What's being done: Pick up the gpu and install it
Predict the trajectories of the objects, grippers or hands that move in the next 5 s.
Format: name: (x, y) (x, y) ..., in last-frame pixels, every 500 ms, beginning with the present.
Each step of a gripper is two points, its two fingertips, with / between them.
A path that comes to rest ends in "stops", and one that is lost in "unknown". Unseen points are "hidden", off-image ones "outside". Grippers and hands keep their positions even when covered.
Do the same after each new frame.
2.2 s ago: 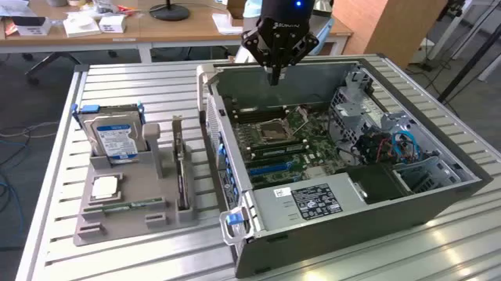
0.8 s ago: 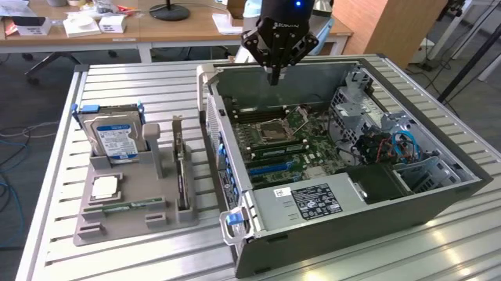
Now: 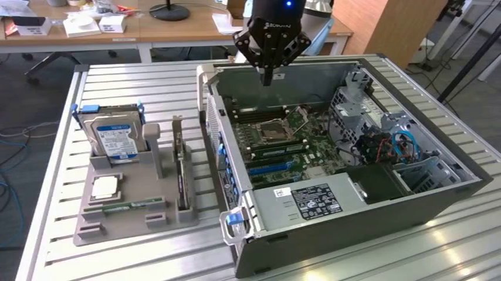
gripper: (264, 83)/(264, 83) (257, 83)/(257, 83) (250, 84)/(250, 84) (243, 85)/(242, 85) (235, 86)/(235, 86) (228, 86)/(228, 86) (220, 87)/(220, 87) (212, 88)/(212, 88) (205, 88)/(205, 88) (198, 89)/(198, 89) (192, 90)/(192, 90)

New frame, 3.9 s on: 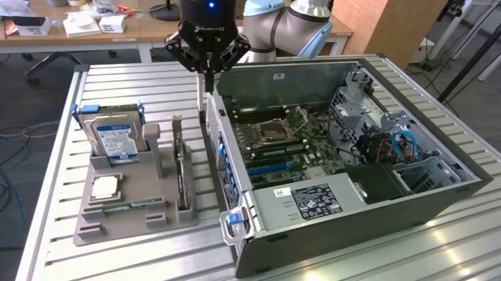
gripper: (206, 88)/(206, 88) (199, 89)/(199, 89) (193, 90)/(193, 90) (189, 90)/(189, 90) (183, 91)/(183, 91) (177, 92)/(177, 92) (171, 93)/(170, 93) (169, 93)/(168, 93) (168, 94)/(168, 94) (169, 96)/(169, 96) (169, 101)/(169, 101)

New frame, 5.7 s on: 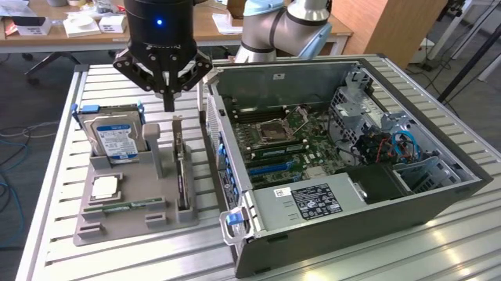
gripper: (168, 107)/(168, 107) (167, 111)/(167, 111) (167, 115)/(167, 115) (167, 118)/(167, 118) (167, 119)/(167, 119) (167, 118)/(167, 118) (167, 119)/(167, 119) (170, 119)/(164, 119) (177, 118)/(158, 119) (180, 118)/(154, 118) (180, 121)/(155, 122)

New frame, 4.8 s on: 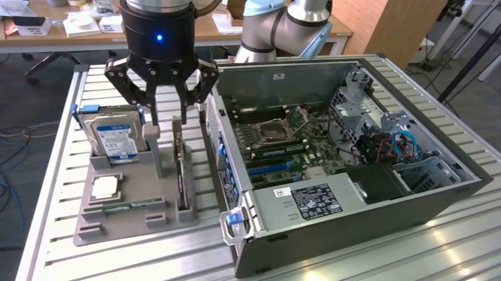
gripper: (180, 119)/(155, 120) (181, 124)/(156, 124) (181, 128)/(156, 129) (182, 131)/(157, 132) (182, 135)/(158, 136) (182, 139)/(159, 140) (183, 143)/(160, 144) (183, 146)/(160, 147) (184, 149)/(161, 151) (184, 153)/(162, 154) (184, 156)/(162, 157)

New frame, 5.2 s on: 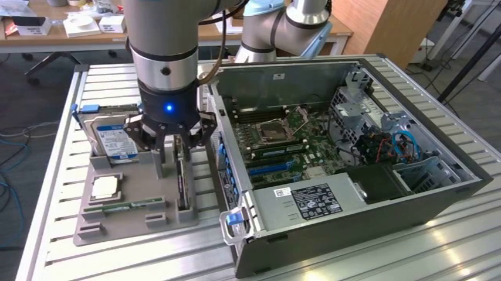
gripper: (184, 157)/(163, 159) (185, 159)/(163, 161) (185, 162)/(164, 164) (185, 163)/(164, 165) (187, 163)/(166, 165) (187, 166)/(167, 167) (188, 169)/(167, 170) (188, 171)/(168, 172) stops

